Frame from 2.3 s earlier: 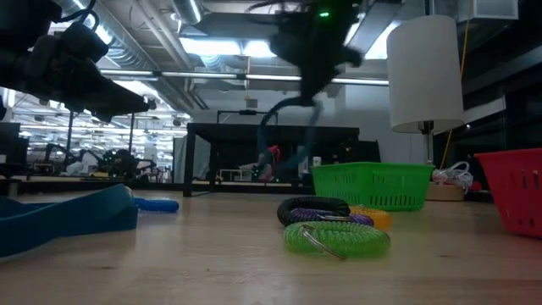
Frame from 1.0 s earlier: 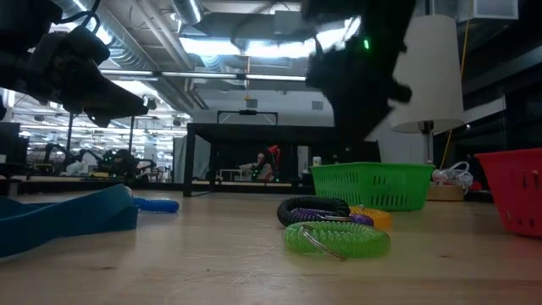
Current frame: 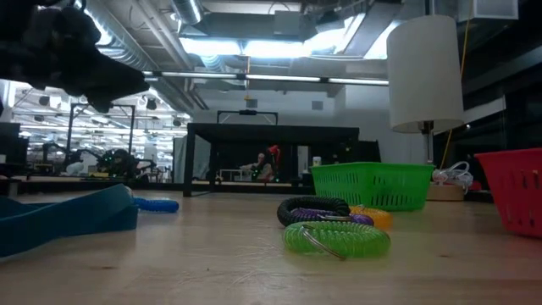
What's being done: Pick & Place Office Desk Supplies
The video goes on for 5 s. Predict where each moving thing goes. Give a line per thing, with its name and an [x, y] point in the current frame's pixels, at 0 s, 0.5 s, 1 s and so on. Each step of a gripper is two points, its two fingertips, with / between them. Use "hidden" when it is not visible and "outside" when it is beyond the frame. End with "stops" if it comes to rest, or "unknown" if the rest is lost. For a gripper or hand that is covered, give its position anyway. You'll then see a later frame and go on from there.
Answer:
teal rubber band: [64, 219] [64, 219] [64, 219] [64, 219] [66, 221] [67, 220] [67, 220] [67, 220] [69, 215] [74, 211] [68, 201]
teal rubber band: [51, 214] [51, 214] [51, 214] [51, 214] [52, 212] [53, 214] [53, 214] [53, 214] [53, 205] [55, 201] [51, 204]
robot's left gripper: [147, 90]/[144, 84] [149, 91]/[147, 83] [135, 108]/[129, 100] [137, 90]/[128, 85] [136, 90]/[127, 85] stops
robot's right gripper: outside [168, 53]/[182, 62] [129, 91]/[148, 113] [108, 98]/[138, 128] [122, 173]/[153, 191] [99, 170]/[131, 192] [89, 152]/[122, 177] [109, 172]/[140, 192] [123, 184]/[154, 201] [139, 193]/[151, 199] [136, 168]/[136, 168]

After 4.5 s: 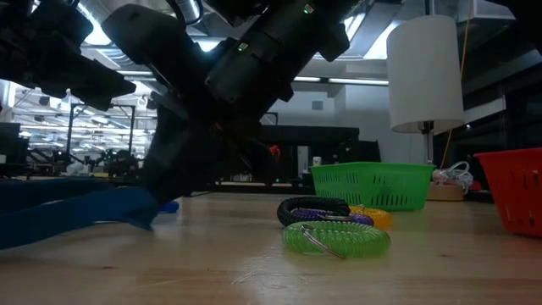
teal rubber band: [74, 211] [68, 201] [143, 155] [219, 109] [230, 72] [268, 48] [276, 49] [296, 59] [310, 72] [310, 83] [320, 86]
teal rubber band: [55, 201] [51, 204] [116, 187] [182, 170] [222, 169] [251, 188] [252, 202] stops
blue coil keychain: [151, 204] [151, 204] [150, 205] [149, 205] [163, 202] stops
robot's left gripper: [134, 90]/[124, 84] [134, 90]/[124, 84] [133, 90]/[123, 83] [132, 89]/[122, 83] [131, 89]/[121, 82] [131, 89]/[120, 82] [129, 89]/[118, 81] [124, 87]/[111, 78] stops
robot's right gripper: [139, 193]/[151, 199] [136, 168]/[136, 168] [148, 69]/[148, 70] [230, 45]/[230, 45] [244, 11]/[244, 11] outside [295, 25]/[295, 25] [298, 34]/[298, 34] [368, 50]/[368, 50] [345, 67]/[345, 67] [316, 42]/[316, 42]

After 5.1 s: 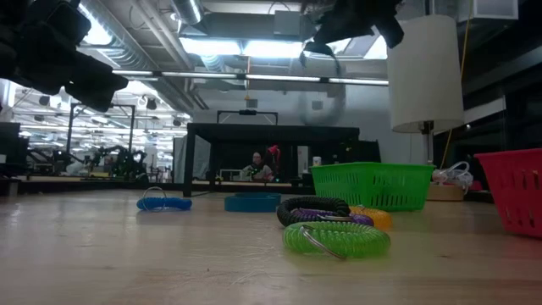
teal rubber band: [323, 86] [313, 99] [304, 112] [311, 102] [332, 100] [356, 126] [363, 137] [359, 138] stops
robot's right gripper: [316, 42]/[316, 42] [305, 71]/[305, 71] [299, 68]/[299, 68] [300, 66]/[300, 66] [328, 46]/[328, 46] [359, 89]/[359, 89] [361, 103]/[361, 103] [356, 97]/[356, 97] [354, 95]/[354, 95] stops

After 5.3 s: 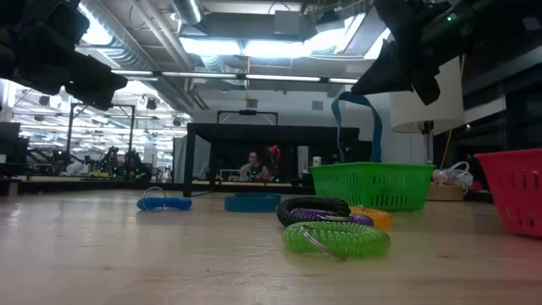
teal rubber band: [357, 136] [357, 136] [357, 136] [357, 136] [357, 136] [357, 136] [363, 142] [394, 164] [401, 168] stops
robot's left gripper: [125, 85]/[112, 78] [125, 85]/[112, 77] [125, 85]/[112, 77] [125, 85]/[112, 78] [125, 85]/[112, 77] [125, 85]/[111, 77] [125, 85]/[111, 77] [125, 85]/[111, 77] [125, 85]/[111, 77] [130, 42]/[116, 33] [104, 17]/[86, 6]
robot's right gripper: [353, 93]/[353, 93] [352, 92]/[352, 92] [352, 92]/[352, 92] [352, 92]/[352, 92] [352, 93]/[352, 93] [352, 93]/[352, 93] [354, 97]/[354, 97] [369, 126]/[373, 130] [345, 89]/[358, 104] [331, 55]/[340, 75] [251, 14]/[259, 41]

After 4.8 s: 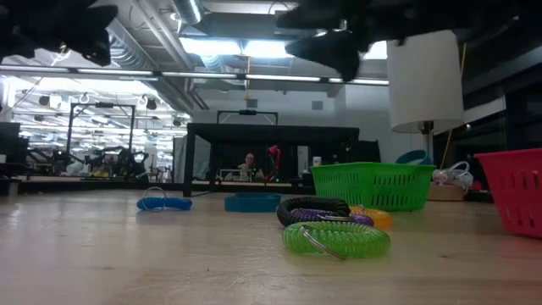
teal rubber band: [252, 202] [252, 202] [252, 202] [252, 202] [252, 202] [252, 202] [252, 202] [252, 202] [251, 203] [251, 203] [250, 191]
robot's left gripper: [116, 17]/[100, 6] [96, 12]/[77, 2] [94, 18]/[76, 8] [91, 15]/[71, 5] [86, 13]/[64, 3] [86, 16]/[64, 6] stops
robot's right gripper: [279, 24]/[285, 50] [209, 65]/[223, 87] [211, 111]/[227, 128] [211, 110]/[226, 128] [210, 108]/[225, 127] [221, 121]/[235, 136] [214, 198]/[230, 207] [179, 149]/[195, 165] [222, 196]/[238, 201] [228, 199]/[239, 201] [236, 211]/[236, 211]

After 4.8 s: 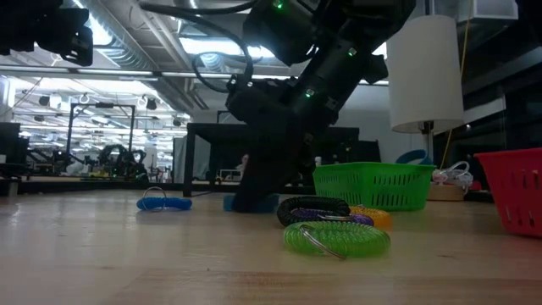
teal rubber band: [251, 203] [249, 168] [299, 107] [343, 125] [383, 152] hidden hidden hidden hidden [340, 169] [340, 169]
robot's right gripper: [239, 213]/[239, 214] [222, 141]/[222, 141] [270, 54]/[270, 54] [331, 90]/[331, 90] [356, 147]/[356, 147] [332, 163]/[333, 163] [327, 162]/[333, 162] [319, 151]/[337, 151] [321, 129]/[339, 133] [315, 119]/[334, 123] [309, 115]/[327, 118]

